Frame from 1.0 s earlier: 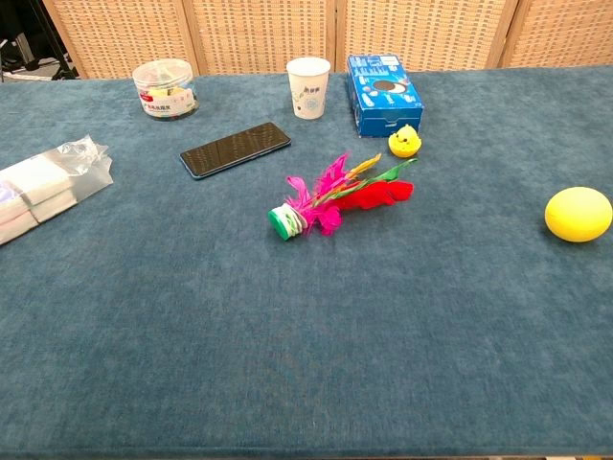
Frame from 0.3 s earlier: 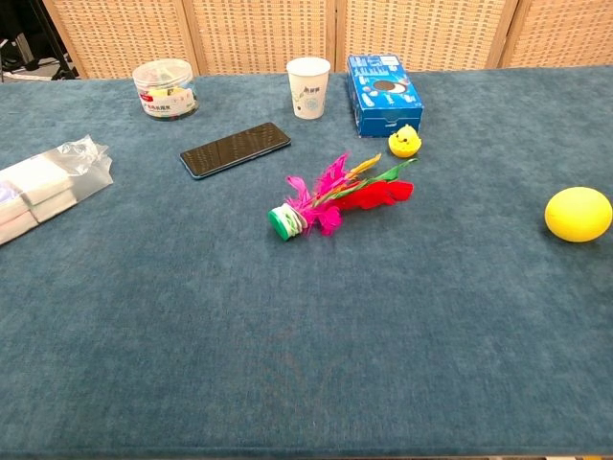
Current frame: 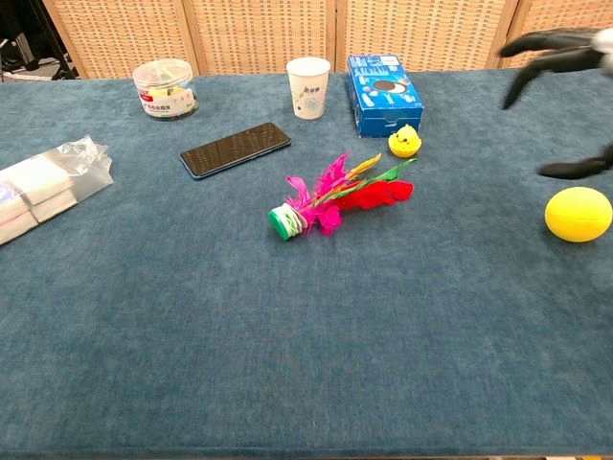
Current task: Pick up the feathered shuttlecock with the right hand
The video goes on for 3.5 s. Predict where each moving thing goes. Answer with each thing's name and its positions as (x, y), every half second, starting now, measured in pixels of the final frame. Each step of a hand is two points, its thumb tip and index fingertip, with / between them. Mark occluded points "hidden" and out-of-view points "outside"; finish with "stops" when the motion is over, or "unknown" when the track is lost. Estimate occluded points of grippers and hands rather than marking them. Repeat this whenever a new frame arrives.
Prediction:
colorful feathered shuttlecock: (337, 196) (337, 196) (337, 196) (340, 198) (388, 179) (432, 150) (397, 167) (362, 171)
right robot hand: (539, 172)/(505, 107) (430, 169)/(406, 128) (412, 190)/(390, 157) (405, 183)/(408, 180) (416, 117)/(419, 135) (407, 62)/(411, 95) (376, 81)/(381, 110) (353, 118)/(330, 112)

